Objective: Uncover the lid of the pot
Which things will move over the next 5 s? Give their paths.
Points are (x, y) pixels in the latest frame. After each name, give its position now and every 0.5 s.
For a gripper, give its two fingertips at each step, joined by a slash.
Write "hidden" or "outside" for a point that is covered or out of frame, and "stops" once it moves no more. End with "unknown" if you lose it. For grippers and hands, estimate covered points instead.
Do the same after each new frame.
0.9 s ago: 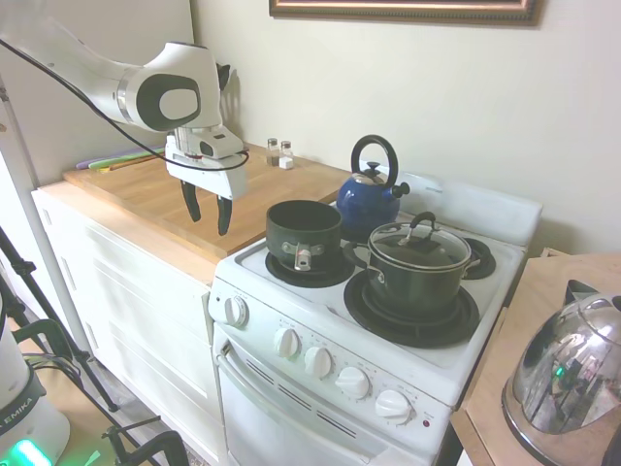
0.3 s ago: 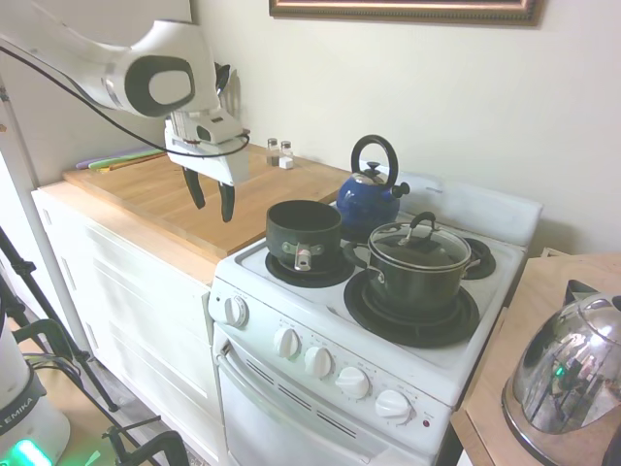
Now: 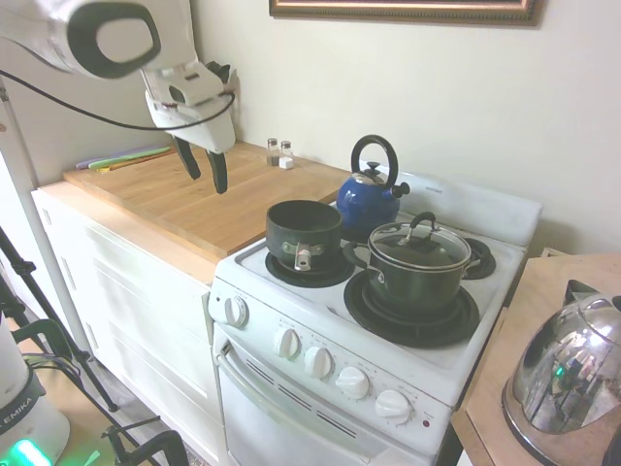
glass pot lid with black handle: (420, 245) (420, 245) (420, 245) (420, 245) (420, 245) (420, 244) (420, 230) (330, 176) (276, 168) (270, 183) (272, 195)
robot gripper: (196, 179)/(221, 193) (305, 153)/(336, 181) (376, 182)/(414, 207) (392, 202)/(420, 222) (405, 220)/(424, 235) (410, 224)/(421, 232) (414, 210)/(422, 215) (322, 159)/(328, 161) (270, 155)/(275, 156) (264, 172)/(269, 173) (266, 185)/(271, 186)

